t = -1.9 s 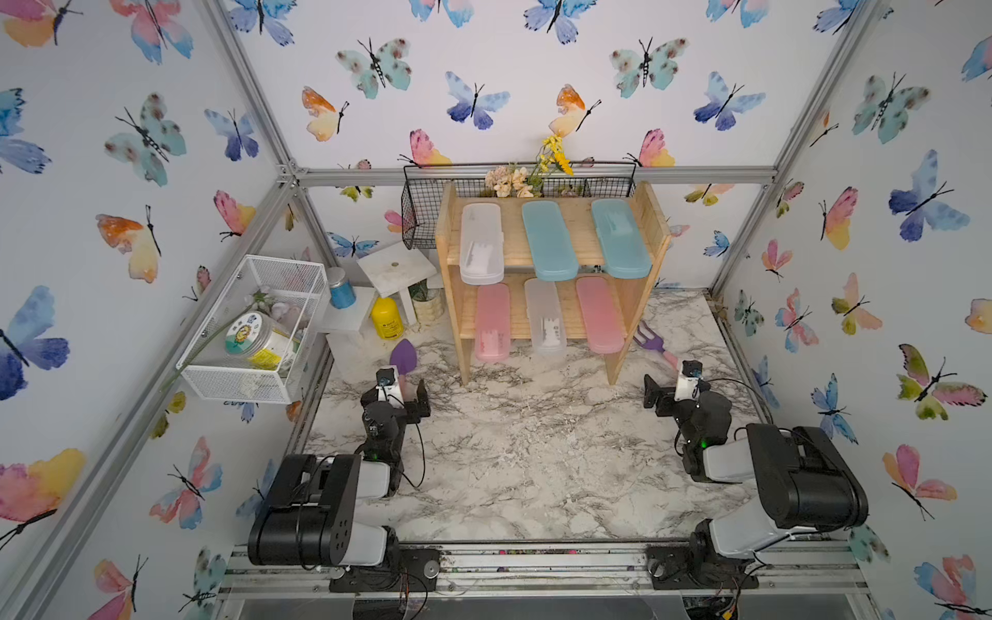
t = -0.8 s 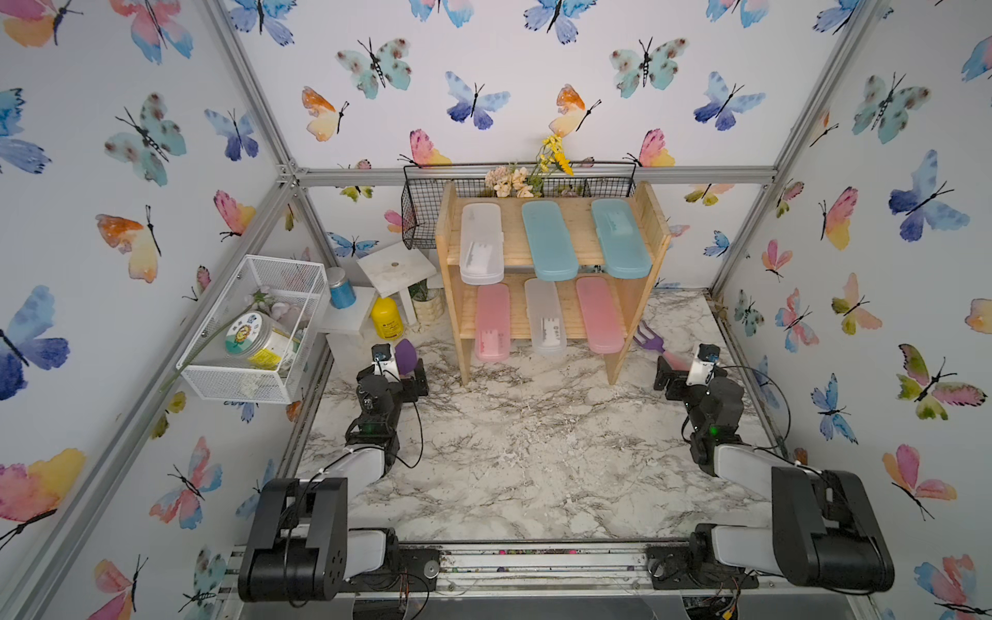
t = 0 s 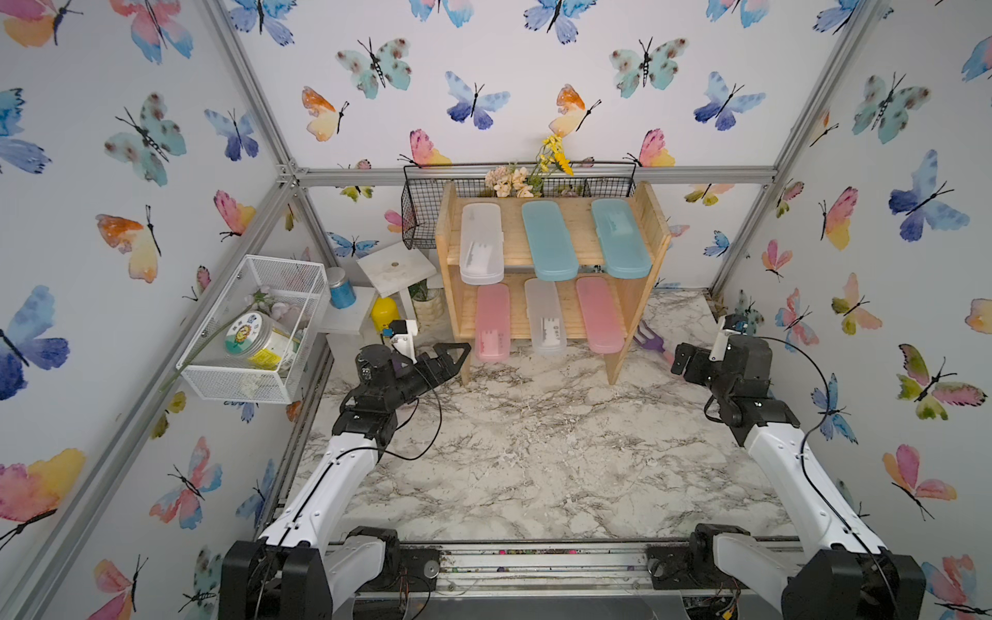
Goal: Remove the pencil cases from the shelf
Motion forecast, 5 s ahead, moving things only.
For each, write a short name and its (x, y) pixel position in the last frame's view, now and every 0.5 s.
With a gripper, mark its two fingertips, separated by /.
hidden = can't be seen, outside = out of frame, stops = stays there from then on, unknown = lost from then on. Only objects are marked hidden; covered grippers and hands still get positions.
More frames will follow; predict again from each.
pink pencil case: (493, 319) (493, 319) (493, 319) (489, 335) (503, 357) (515, 374) (504, 368) (501, 367) (499, 369) (515, 379) (591, 432)
robot's left gripper: (450, 358)/(469, 346) (479, 365)/(493, 349) (486, 351)/(491, 345) (482, 366)/(485, 363) (476, 402)/(482, 404) (500, 417)/(508, 420) (493, 414)/(501, 417) (492, 415)/(501, 417) (491, 416)/(499, 418) (474, 412)/(512, 423) (447, 404)/(489, 408)
robot's right gripper: (681, 346)/(722, 358) (677, 355)/(718, 367) (676, 354)/(715, 365) (677, 346)/(715, 356) (614, 372)/(646, 373) (532, 385)/(561, 378) (500, 378)/(528, 370) (484, 376)/(512, 367) (485, 373)/(508, 365) (497, 380)/(523, 372) (573, 430)/(605, 423)

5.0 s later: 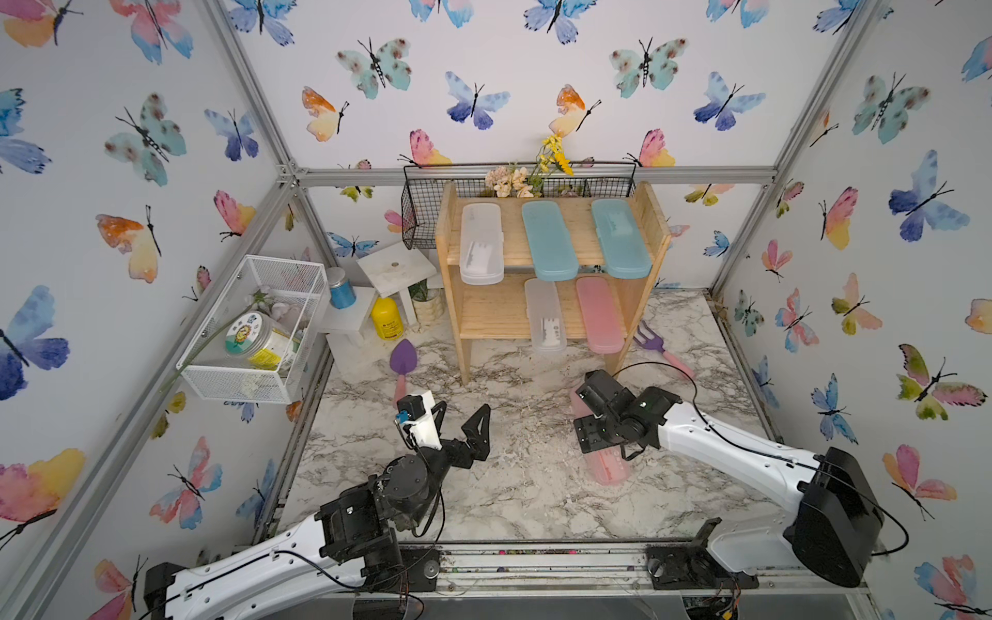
pink pencil case: (597, 436) (634, 432) (648, 419) (650, 428) stops
translucent white pencil case: (546, 318) (546, 318) (546, 318) (546, 318) (546, 318) (546, 318) (546, 318) (547, 313) (529, 348) (508, 373) (507, 372)
robot's left gripper: (447, 404)/(488, 408) (446, 410)/(488, 413) (448, 405)/(489, 407) (455, 406)/(496, 409) (486, 390)/(519, 387) (526, 361)/(547, 347) (536, 349)/(547, 337) (538, 341)/(540, 338) (515, 384)/(520, 383) (498, 415)/(504, 417) (496, 415)/(503, 417)
robot's right gripper: (578, 431)/(611, 425) (612, 429)/(645, 428) (633, 416)/(665, 415) (630, 424)/(668, 423) (640, 387)/(681, 390) (642, 374)/(683, 382) (639, 372)/(678, 379) (640, 371)/(680, 378) (636, 365)/(669, 369) (535, 400)/(562, 393) (497, 379)/(528, 374)

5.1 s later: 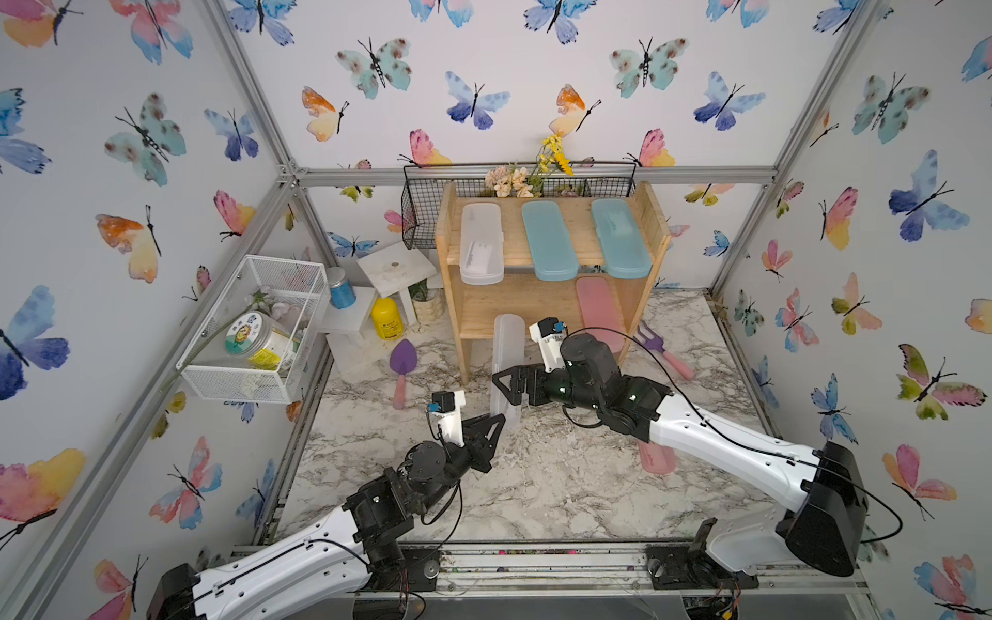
translucent white pencil case: (507, 372) (501, 372) (559, 421) (600, 438) (610, 434) stops
pink pencil case: (600, 313) (600, 313) (600, 313) (600, 313) (600, 313) (600, 313) (600, 313) (600, 313) (600, 311) (593, 313) (564, 339)
robot's left gripper: (496, 416)/(502, 417) (491, 417)/(501, 420) (459, 406)/(497, 407) (457, 408)/(496, 407) (458, 410)/(496, 409) (471, 407)/(507, 406) (560, 363)/(586, 358) (585, 359)/(605, 348) (594, 337)/(608, 326) (596, 340)/(601, 336) (561, 376)/(568, 375)
robot's right gripper: (493, 376)/(523, 371) (483, 368)/(508, 364) (533, 413)/(562, 405) (594, 439)/(624, 438) (590, 425)/(620, 425) (590, 404)/(626, 405) (617, 388)/(657, 391) (631, 373)/(671, 377) (640, 369)/(681, 371) (638, 370)/(678, 372) (619, 354)/(652, 354)

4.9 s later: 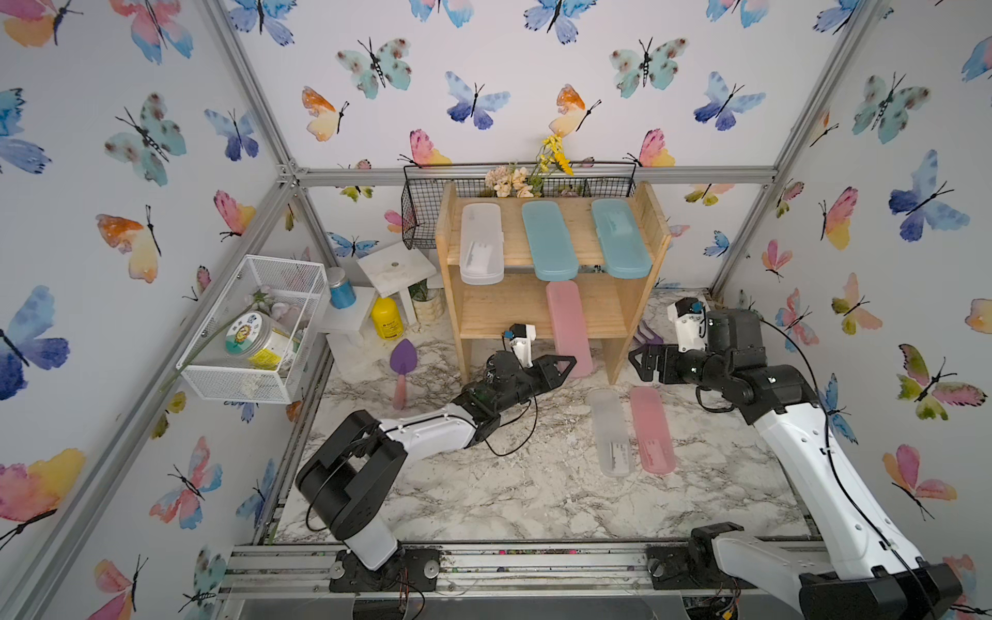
pink pencil case: (569, 329) (549, 367) (543, 422) (523, 409) (521, 419) (522, 435) (524, 451) (525, 451) (551, 445) (570, 434) (569, 433)
robot's left gripper: (570, 362)/(575, 360) (538, 402)/(547, 403) (524, 410)/(531, 412) (507, 404)/(514, 404) (509, 413)/(515, 413) (511, 420)/(518, 421) (512, 426)/(519, 427) (499, 424)/(524, 426) (427, 400)/(464, 390) (425, 411)/(463, 398) (429, 411)/(465, 398)
robot's right gripper: (630, 355)/(667, 356) (545, 383)/(572, 374) (528, 376)/(559, 373) (551, 411)/(582, 388) (520, 460)/(541, 418) (515, 461)/(534, 418) (513, 473)/(531, 429) (513, 467)/(529, 432) (532, 457)/(558, 443) (547, 428)/(577, 428) (546, 428)/(576, 429)

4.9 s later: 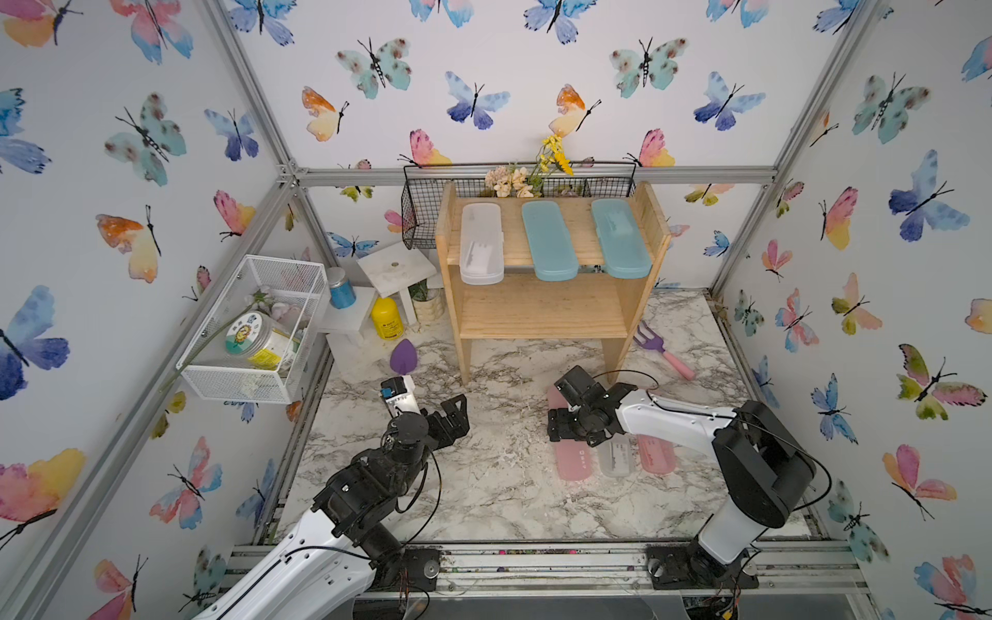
translucent white pencil case: (482, 243) (482, 243) (482, 243) (482, 243) (482, 243) (482, 243) (482, 243) (471, 257) (453, 278) (431, 298) (425, 308)
robot's left gripper: (428, 412)/(465, 398) (430, 411)/(467, 398) (445, 385)/(477, 374) (440, 298)/(448, 279) (465, 282)/(464, 255) (474, 282)/(474, 261) (475, 279)/(476, 262) (475, 273)/(475, 265) (468, 297)/(471, 294) (426, 353)/(432, 355) (420, 360)/(428, 361)
robot's right gripper: (546, 427)/(576, 428) (546, 425)/(581, 427) (558, 399)/(594, 401) (581, 399)/(620, 399) (581, 400)/(621, 399) (579, 402)/(619, 399) (578, 403)/(618, 400) (578, 403)/(618, 400) (584, 385)/(624, 383) (547, 359)/(571, 353) (432, 345)/(464, 333)

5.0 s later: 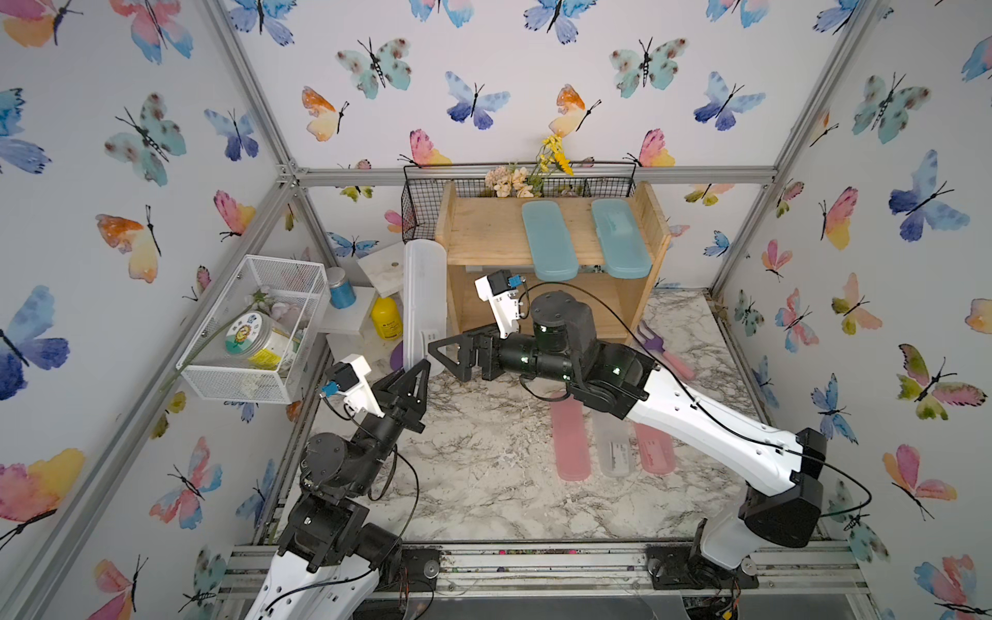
translucent white pencil case: (425, 308) (425, 310) (426, 312) (431, 318) (492, 376) (530, 435) stops
robot's left gripper: (420, 360)/(428, 361) (421, 363)/(429, 363) (422, 364)/(429, 365) (420, 366)/(433, 367) (396, 366)/(433, 366) (406, 373)/(441, 366) (408, 377)/(443, 369) (410, 378)/(445, 369) (445, 354)/(471, 343) (520, 296)/(534, 276) (535, 275)/(548, 251)
robot's right gripper: (432, 345)/(464, 333) (412, 325)/(447, 315) (398, 318)/(436, 309) (407, 317)/(440, 312) (462, 369)/(494, 361) (516, 442)/(546, 439) (509, 434)/(540, 434) (504, 427)/(538, 427) (538, 383)/(577, 384) (597, 374)/(637, 381) (595, 382)/(635, 388)

